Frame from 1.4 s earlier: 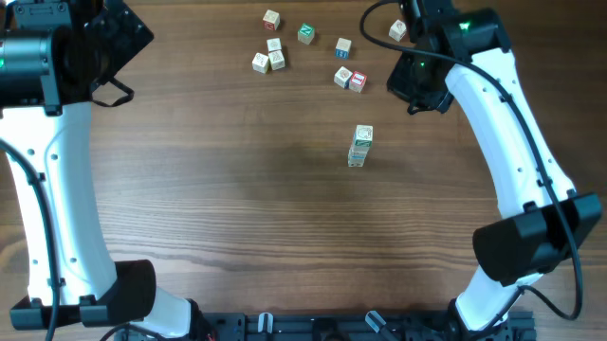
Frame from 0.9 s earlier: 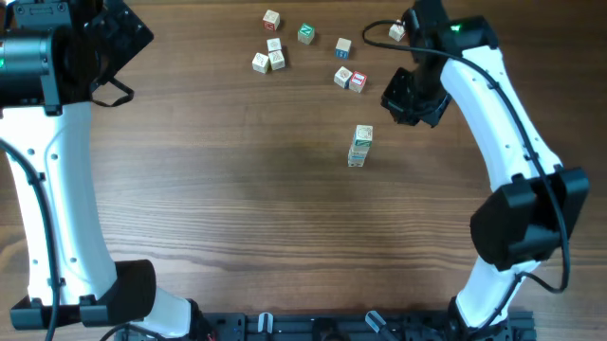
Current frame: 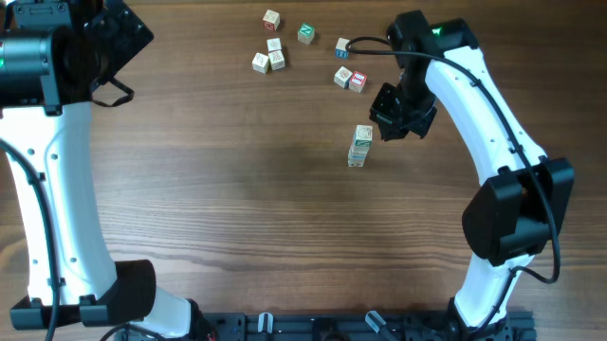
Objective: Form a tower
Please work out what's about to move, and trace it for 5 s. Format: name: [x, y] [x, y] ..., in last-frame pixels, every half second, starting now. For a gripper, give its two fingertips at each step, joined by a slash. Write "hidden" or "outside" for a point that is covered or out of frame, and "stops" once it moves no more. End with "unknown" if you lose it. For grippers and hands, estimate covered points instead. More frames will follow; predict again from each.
robot's left gripper: [80, 73]/[129, 30] [80, 73]/[129, 30] [80, 73]/[129, 30] [79, 73]/[129, 30] [79, 73]/[129, 30] [79, 73]/[129, 30] [79, 73]/[129, 30] [63, 62]/[110, 15] [117, 193]/[149, 162] [124, 198]/[163, 174] [128, 194]/[172, 175]
robot's right gripper: [385, 138]/[385, 138] [396, 144]/[396, 144] [450, 106]/[501, 127] [531, 140]/outside [470, 162]/[527, 161] [443, 174]/[496, 172] stops

